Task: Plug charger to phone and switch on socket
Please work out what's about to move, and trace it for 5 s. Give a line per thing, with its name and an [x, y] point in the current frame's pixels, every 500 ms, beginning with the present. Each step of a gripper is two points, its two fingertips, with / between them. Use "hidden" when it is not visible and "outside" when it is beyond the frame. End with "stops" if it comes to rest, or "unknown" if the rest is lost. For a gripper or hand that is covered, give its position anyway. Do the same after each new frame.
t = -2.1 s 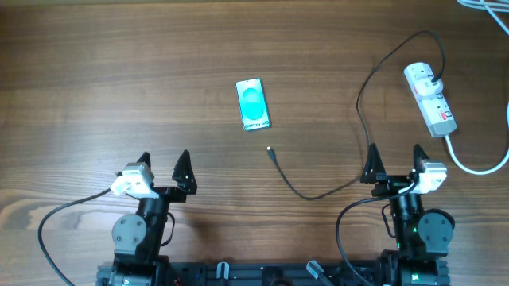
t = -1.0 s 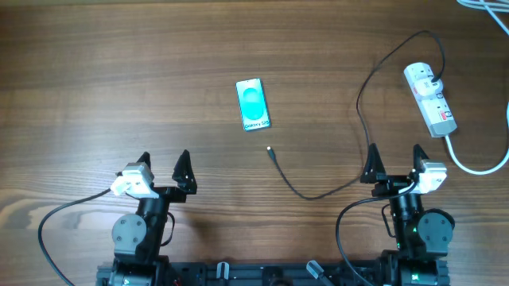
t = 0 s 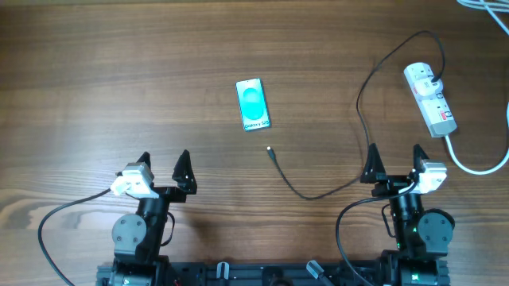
robot's left gripper: [147, 154]/[184, 151] [148, 154]/[184, 150] [166, 161]/[198, 151] [175, 112]/[214, 95] [197, 87]/[211, 82] [221, 108]/[221, 108] [233, 106]/[234, 105] [225, 113]/[241, 108] [218, 115]/[250, 104] stops

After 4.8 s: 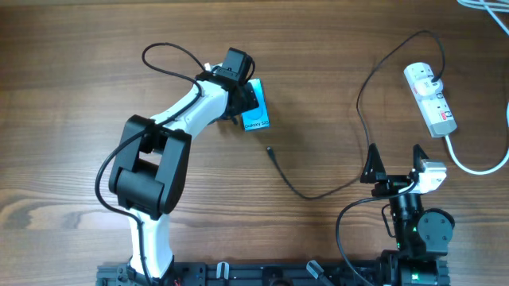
Galaxy phone with blue screen: [253, 104] [253, 104] [253, 104] [253, 104] [251, 105] [243, 110] [242, 111] [240, 111] [237, 111] [235, 111] [245, 113]
robot's left gripper: [214, 114]/[247, 103] [226, 104]/[258, 93] [240, 114]/[274, 107] [229, 104]/[265, 98] [235, 108]/[268, 105] [226, 123]/[260, 118] [228, 115]/[256, 114] [228, 115]/[262, 116] [220, 115]/[254, 112] [225, 114]/[249, 113] [235, 116]/[256, 111]
robot's right gripper: [373, 145]/[414, 146] [373, 145]/[414, 146] [373, 145]/[414, 146] [373, 145]/[414, 146] [373, 145]/[414, 146] [373, 145]/[414, 146] [373, 145]/[414, 146] [373, 145]/[414, 146] [373, 145]/[414, 146] [373, 145]/[414, 146] [365, 146]/[402, 143]

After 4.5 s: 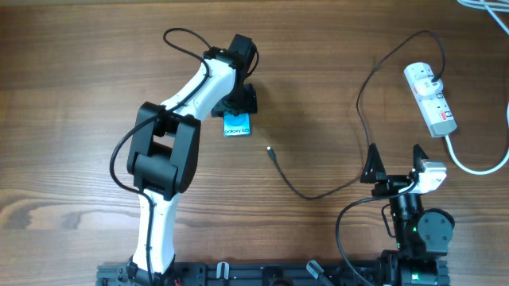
Galaxy phone with blue screen: [235, 111] [245, 113] [254, 114] [261, 115] [266, 120] [266, 122] [266, 112] [266, 102] [264, 97] [265, 89] [264, 81]
robot's left gripper: [225, 114]/[249, 113] [235, 116]/[256, 111] [252, 120]/[271, 113] [253, 120]/[273, 114] [260, 126]/[280, 120] [258, 127]/[281, 120] [254, 127]/[283, 117] [272, 101]/[277, 83] [262, 99]/[271, 84] [250, 91]/[258, 72] [257, 80]/[256, 68]
robot's right gripper: [373, 145]/[414, 146] [365, 146]/[402, 143] [345, 112]/[374, 109] [290, 125]/[306, 129] [255, 131]/[272, 133] [266, 132]/[267, 132] [261, 133]/[262, 133] [269, 110]/[269, 110] [269, 111]/[269, 112] [269, 108]/[269, 108] [269, 93]/[268, 93]

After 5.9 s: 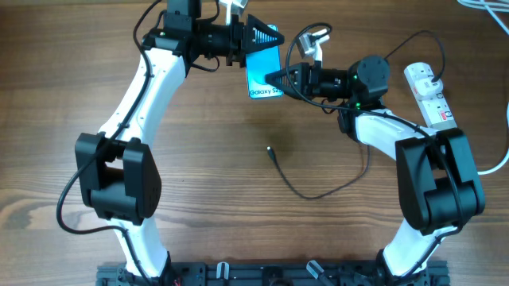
Galaxy phone with blue screen: [262, 62] [263, 53] [258, 62] [238, 96] [217, 108] [196, 106] [192, 110] [199, 110] [207, 110] [213, 110] [215, 108]
black charger cable: [362, 119] [362, 119] [362, 119] [362, 119] [363, 119] [366, 118] [367, 118] [368, 116] [371, 113] stops
robot's left gripper: [277, 50]/[283, 40] [277, 49]/[279, 44] [277, 52]/[277, 52] [240, 101]/[241, 100] [214, 113]/[215, 113] [199, 112]/[200, 111] [195, 116]/[196, 116] [207, 116]/[208, 116] [222, 114]/[223, 114] stops
robot's right gripper: [266, 78]/[266, 78] [265, 68]/[265, 68] [267, 63]/[265, 70] [266, 116]/[267, 127] [253, 176]/[269, 179] [281, 178]/[303, 168] [279, 173]/[297, 163] [289, 151]/[302, 145] [309, 139]/[325, 136] [305, 141]/[315, 139] [304, 138]/[315, 138]

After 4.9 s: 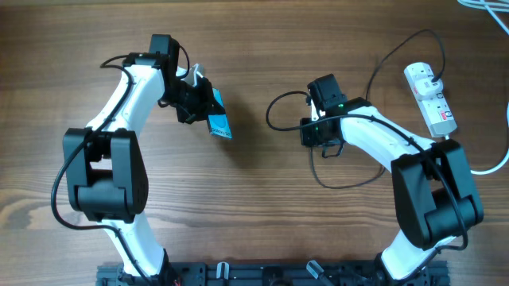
Galaxy phone with blue screen: [213, 110] [223, 98] [233, 85] [239, 69] [249, 54] [259, 39] [262, 40] [260, 38] stops
black charger cable: [373, 111] [369, 110] [365, 110] [357, 104] [355, 98] [352, 92] stops
robot's left gripper: [222, 114]/[223, 113] [225, 110]/[226, 110] [245, 85]/[246, 85] [247, 50]/[248, 49] [259, 38]/[259, 37] [271, 35]/[271, 35] [274, 37]/[274, 36] [271, 34]/[271, 33] stops
robot's right gripper: [306, 138]/[314, 138] [309, 136]/[310, 136] [296, 141]/[296, 141] [280, 123]/[280, 123] [272, 105]/[272, 105] [272, 98]/[272, 98] [272, 98]/[272, 98] [271, 94]/[271, 94] [271, 93]/[271, 93] [271, 91]/[271, 91] [270, 88]/[270, 88]

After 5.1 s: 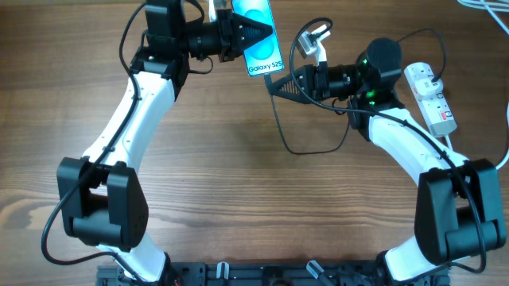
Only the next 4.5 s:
Galaxy phone with blue screen: [258, 35] [257, 40] [257, 40] [256, 42] [256, 42] [267, 56] [274, 65] [271, 69] [276, 83] [291, 104]
black charger cable: [352, 89] [352, 91] [352, 91] [351, 92] [351, 92] [355, 99] [356, 102] [356, 103] [359, 106] [365, 112]
robot's left gripper: [271, 32]/[271, 32] [270, 37]/[270, 37] [270, 38]/[270, 37] [269, 41]/[269, 41] [269, 40]/[269, 40] [268, 44]/[268, 44] [285, 63]/[285, 63] [284, 65]/[287, 61] [251, 59]/[263, 40] [196, 84]/[223, 63]
robot's right gripper: [270, 88]/[270, 88] [268, 90]/[268, 90] [268, 90]/[268, 90] [267, 92]/[267, 92] [266, 90]/[266, 90] [268, 78]/[266, 83] [272, 79]/[269, 79] [270, 84]/[270, 84] [272, 100]/[273, 100] [290, 118]/[291, 118]

